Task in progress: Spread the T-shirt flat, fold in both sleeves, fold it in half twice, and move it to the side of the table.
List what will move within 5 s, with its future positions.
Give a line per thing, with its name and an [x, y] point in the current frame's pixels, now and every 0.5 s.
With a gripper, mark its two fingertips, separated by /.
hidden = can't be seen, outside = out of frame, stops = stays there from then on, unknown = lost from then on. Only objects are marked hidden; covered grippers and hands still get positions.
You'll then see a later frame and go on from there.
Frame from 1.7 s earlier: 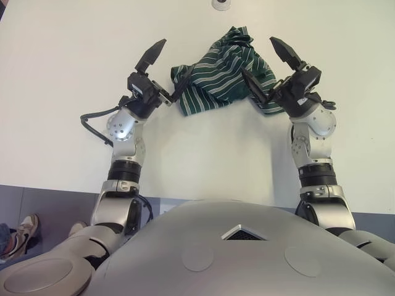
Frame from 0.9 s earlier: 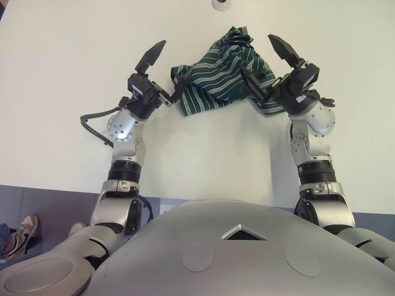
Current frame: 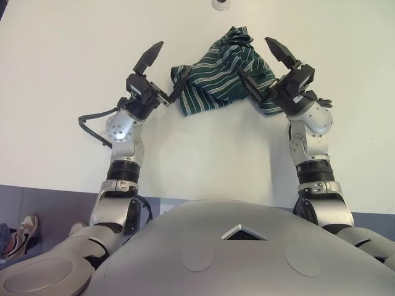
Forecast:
green striped T-shirt: [227, 76] [227, 76] [226, 76] [226, 76] [225, 76] [224, 75] [224, 75] [221, 72] [227, 72] [241, 75] [233, 82]
left gripper: [163, 41]/[190, 67] [167, 52]/[192, 79] [168, 59]/[192, 87] [162, 54]/[187, 82] [156, 49]/[182, 77] [154, 48]/[180, 75] [171, 63]/[190, 88] [157, 64]/[176, 85] [134, 51]/[159, 71] [120, 33]/[149, 56] [140, 34]/[169, 59]
right gripper: [265, 38]/[237, 67] [285, 49]/[260, 76] [300, 58]/[277, 84] [295, 59]/[273, 86] [290, 60]/[270, 87] [286, 60]/[266, 89] [282, 60]/[265, 90] [276, 63]/[260, 93] [282, 64]/[266, 94] [298, 63]/[280, 94] [268, 82]/[255, 114]

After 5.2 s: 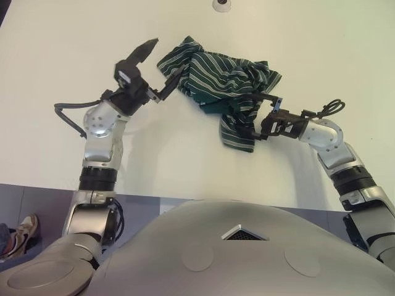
green striped T-shirt: [223, 86] [224, 88] [225, 91] [227, 94] [228, 98] [230, 101] [233, 97] [239, 93] [227, 87] stops
left gripper: [158, 39]/[185, 65] [141, 35]/[163, 59] [138, 49]/[150, 77] [155, 48]/[165, 77] [172, 47]/[179, 77] [189, 55]/[191, 81] [160, 60]/[164, 87] [139, 64]/[143, 92] [105, 35]/[122, 65] [115, 33]/[147, 62] [141, 54]/[167, 86]
right gripper: [244, 95]/[235, 126] [243, 104]/[236, 137] [268, 99]/[254, 132] [260, 100]/[249, 131] [251, 101]/[243, 131] [246, 101]/[239, 130] [289, 80]/[279, 112] [332, 64]/[316, 97] [352, 49]/[323, 76] [281, 78]/[258, 112] [261, 90]/[250, 111]

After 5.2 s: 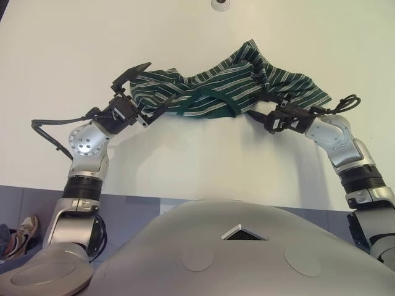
green striped T-shirt: [227, 87] [228, 87] [225, 79] [230, 73] [225, 79] [217, 92] [218, 92] [220, 91] [224, 89] [219, 90] [219, 90]
left gripper: [151, 63]/[175, 95] [158, 67]/[180, 99] [188, 93]/[204, 123] [204, 97]/[217, 124] [183, 84]/[198, 108] [125, 37]/[153, 61] [175, 77]/[190, 114] [153, 67]/[167, 98] [94, 30]/[119, 58] [129, 32]/[160, 58] [183, 93]/[193, 121]
right gripper: [252, 95]/[246, 111] [246, 92]/[248, 99] [265, 28]/[263, 33] [273, 13]/[270, 18] [260, 33]/[258, 37] [243, 69]/[242, 72] [243, 70]/[242, 73] [243, 70]/[242, 73] [243, 72]/[241, 75] stops

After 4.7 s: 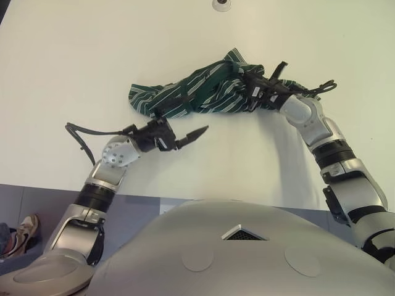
green striped T-shirt: [219, 90] [219, 91] [219, 92] [219, 92] [219, 91] [218, 92] [218, 92] [218, 92] [218, 92] [216, 92] [207, 76]
left gripper: [194, 96]/[208, 126] [176, 91]/[183, 117] [168, 93]/[175, 118] [164, 90]/[171, 111] [161, 88]/[169, 105] [158, 84]/[170, 102] [165, 87]/[175, 104] [177, 107]/[184, 121] [165, 100]/[171, 109] [160, 85]/[162, 87] [122, 34]/[126, 38]
right gripper: [243, 73]/[241, 76] [243, 74]/[241, 77] [243, 76]/[242, 79] [243, 76]/[242, 79] [243, 76]/[242, 79] [242, 76]/[241, 79] [241, 76]/[240, 79] [241, 76]/[240, 79] [240, 77]/[239, 80] [243, 76]/[241, 79] [272, 50]/[269, 54]

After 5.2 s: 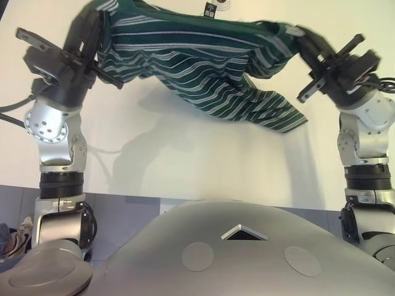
green striped T-shirt: [201, 60] [209, 46] [201, 43] [213, 15] [213, 32] [212, 55] [213, 75] [213, 83] stops
left gripper: [96, 3]/[101, 7] outside outside [147, 0]/[150, 0] [162, 41]/[164, 45] [170, 81]/[172, 85] [176, 118]/[177, 121] [179, 125]/[178, 138] [165, 102]/[171, 126] [128, 54]/[148, 79] [131, 74]/[144, 95]
right gripper: [297, 27]/[294, 31] outside outside [291, 0]/[288, 0] [270, 57]/[268, 60] [258, 99]/[258, 103] [251, 133]/[250, 137] [247, 140]/[247, 153] [253, 129]/[248, 146] [279, 85]/[264, 101] [293, 84]/[280, 97]

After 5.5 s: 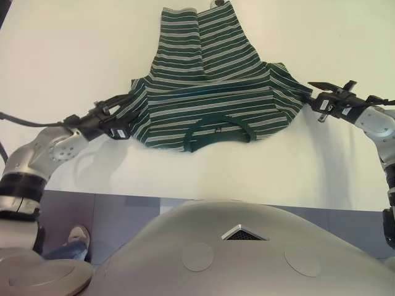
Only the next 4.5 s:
green striped T-shirt: [210, 88] [207, 111] stops
left gripper: [135, 94]/[139, 112] [136, 120]/[143, 136] [112, 87]/[131, 110] [110, 102]/[128, 121] [121, 141]/[129, 154] [104, 138]/[112, 147] [106, 135]/[116, 146] [111, 135]/[118, 143] [116, 136]/[120, 140] [119, 137]/[120, 139]
right gripper: [308, 83]/[296, 94] [289, 136]/[283, 148] [317, 65]/[304, 82] [283, 88]/[273, 102] [279, 100]/[270, 115] [276, 106]/[268, 120] [274, 109]/[265, 123] [272, 112]/[264, 126] [270, 116]/[262, 130] [268, 118]/[261, 132]

